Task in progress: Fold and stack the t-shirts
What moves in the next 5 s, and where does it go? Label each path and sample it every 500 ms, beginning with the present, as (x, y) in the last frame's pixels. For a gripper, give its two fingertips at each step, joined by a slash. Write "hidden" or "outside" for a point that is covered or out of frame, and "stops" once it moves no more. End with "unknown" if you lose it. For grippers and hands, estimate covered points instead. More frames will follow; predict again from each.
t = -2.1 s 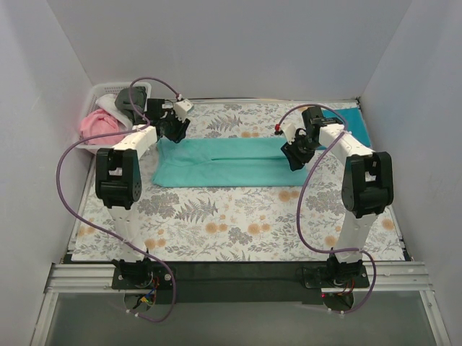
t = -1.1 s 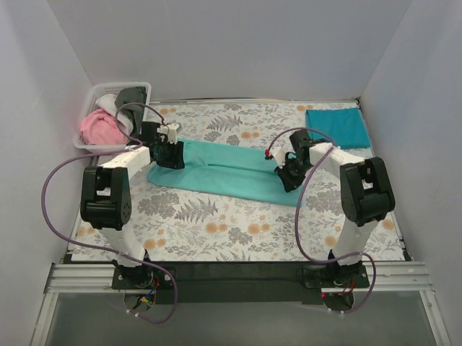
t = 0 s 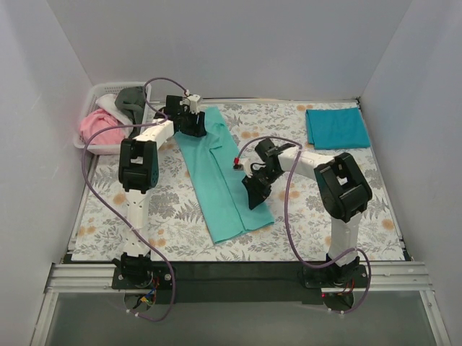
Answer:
mint green t-shirt: (223, 177) (223, 177) (222, 177) (219, 174) (219, 173) (219, 173) (219, 173) (219, 173) (219, 174) (218, 165) (218, 156)
robot's left gripper: (203, 134)/(210, 130) (212, 134)/(218, 131) (224, 147)/(228, 146) (225, 148)/(232, 145) (196, 182)/(202, 188) (192, 239)/(197, 248) (196, 245)/(198, 249) (197, 245)/(197, 246) (196, 246)/(196, 246) (200, 232)/(200, 232) (200, 191)/(200, 191)
robot's right gripper: (250, 207)/(251, 206) (250, 192)/(251, 191) (248, 203)/(249, 203) (245, 200)/(248, 196) (254, 221)/(253, 209) (250, 238)/(247, 228) (244, 234)/(243, 230) (248, 238)/(246, 229) (244, 233)/(244, 233) (250, 224)/(250, 224) (246, 184)/(246, 184)

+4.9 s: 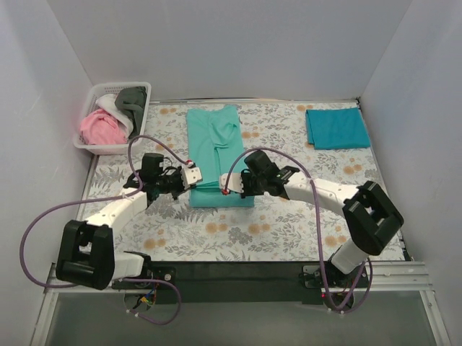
mint green t-shirt: (218, 157) (218, 151) (217, 147) (217, 146) (217, 143) (217, 143) (217, 143) (217, 146) (223, 161) (230, 185) (230, 185)
robot's left gripper: (199, 193)/(199, 193) (199, 168)/(199, 168) (198, 160)/(198, 160) (196, 157)/(196, 157) (195, 154)/(195, 154) (189, 144)/(196, 147) (191, 139)/(194, 139) (198, 149)/(199, 149) (202, 170)/(204, 169) (198, 194)/(203, 194) (217, 218)/(227, 230)
robot's right gripper: (246, 186)/(246, 186) (242, 157)/(242, 157) (239, 151)/(239, 151) (238, 147)/(238, 147) (236, 143)/(236, 143) (236, 143)/(237, 135) (239, 128)/(241, 125) (232, 146)/(233, 144) (241, 167)/(242, 165) (251, 197)/(254, 193) (243, 175)/(245, 170)

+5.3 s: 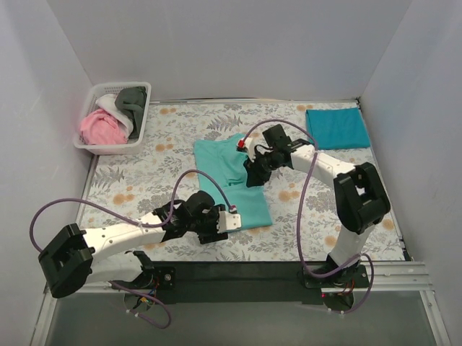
mint green t-shirt: (230, 185) (230, 185) (229, 187) (227, 190) (225, 195) (224, 199) (224, 198) (222, 192) (222, 184) (218, 201) (217, 212)
robot's left gripper: (218, 233)/(224, 242) (213, 237)/(220, 248) (212, 242)/(217, 250) (214, 249)/(214, 249) (211, 250)/(211, 250) (208, 231)/(208, 231) (201, 203)/(201, 203) (198, 189)/(198, 189) (196, 175)/(196, 175) (197, 180)/(197, 180) (196, 184)/(201, 185)
robot's right gripper: (246, 185)/(248, 182) (269, 229)/(268, 218) (266, 226)/(265, 221) (264, 226)/(264, 226) (262, 224)/(262, 224) (256, 201)/(256, 201) (249, 186)/(249, 186) (244, 169)/(244, 169) (234, 156)/(234, 156) (241, 182)/(241, 182) (242, 178)/(243, 173)

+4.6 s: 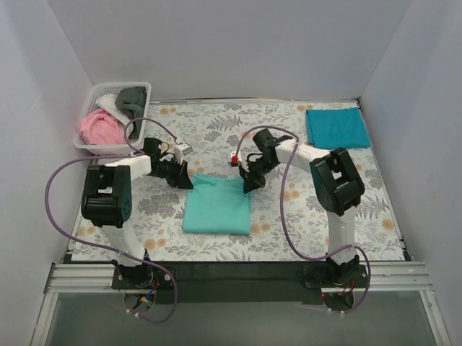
robot's left gripper: (197, 188)/(197, 188) (200, 186)/(204, 188) (214, 197)/(217, 202) (218, 203)/(221, 207) (220, 206)/(220, 206) (221, 199)/(221, 199) (224, 189)/(224, 189) (223, 192)/(223, 192) (223, 192)/(223, 192) (225, 185)/(225, 185) (225, 190)/(225, 190)
robot's right gripper: (244, 192)/(244, 192) (238, 166)/(238, 164) (219, 178)/(219, 177) (219, 192)/(219, 192) (220, 196)/(220, 195) (220, 197)/(220, 197) (220, 200)/(220, 200) (223, 180)/(223, 179) (225, 188)/(225, 188) (224, 190)/(224, 190) (224, 185)/(225, 185)

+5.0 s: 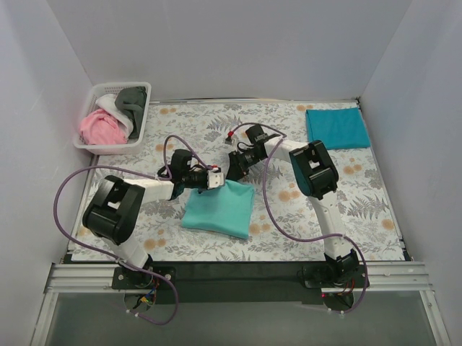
mint green t-shirt: (218, 208) (219, 204) (219, 201) (219, 201) (219, 197) (219, 191) (217, 190) stops
robot's left gripper: (225, 190)/(225, 190) (226, 189)/(226, 189) (218, 167)/(222, 168) (213, 205)/(215, 201) (211, 213)/(212, 209) (210, 192)/(211, 188) (206, 188)/(207, 184) (203, 169)/(207, 164) (240, 209)/(248, 214) (244, 214)/(244, 214) (245, 205)/(245, 205)
robot's right gripper: (224, 184)/(225, 183) (246, 148)/(252, 146) (253, 155)/(257, 152) (232, 211)/(234, 210) (238, 217)/(240, 217) (238, 189)/(240, 188) (222, 213)/(223, 212) (232, 181)/(237, 178) (265, 174)/(275, 177) (262, 184)/(272, 190) (244, 186)/(254, 193)

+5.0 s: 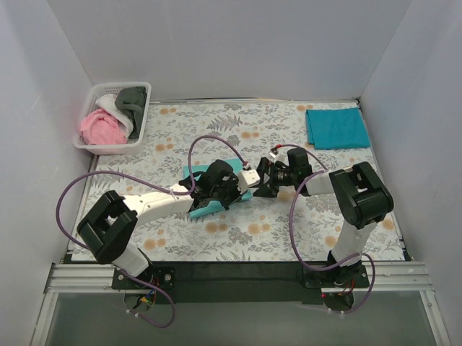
mint green t-shirt: (217, 187) (217, 187) (218, 187) (233, 179) (269, 156) (305, 134) (319, 127) (334, 120) (338, 123) (339, 128) (342, 127)
robot's left gripper: (245, 205)/(245, 205) (247, 201)/(247, 201) (249, 201)/(249, 201) (236, 190)/(241, 190) (226, 183)/(236, 182) (225, 184)/(235, 183) (223, 186)/(236, 185) stops
robot's right gripper: (243, 186)/(253, 193) (233, 183)/(240, 191) (232, 181)/(236, 185) (246, 172)/(246, 172) (290, 151)/(290, 151) (316, 128)/(316, 128) (333, 120)/(333, 120) (344, 108)/(344, 108) (351, 113)/(351, 113) (352, 127)/(352, 127) (359, 124)/(360, 124)

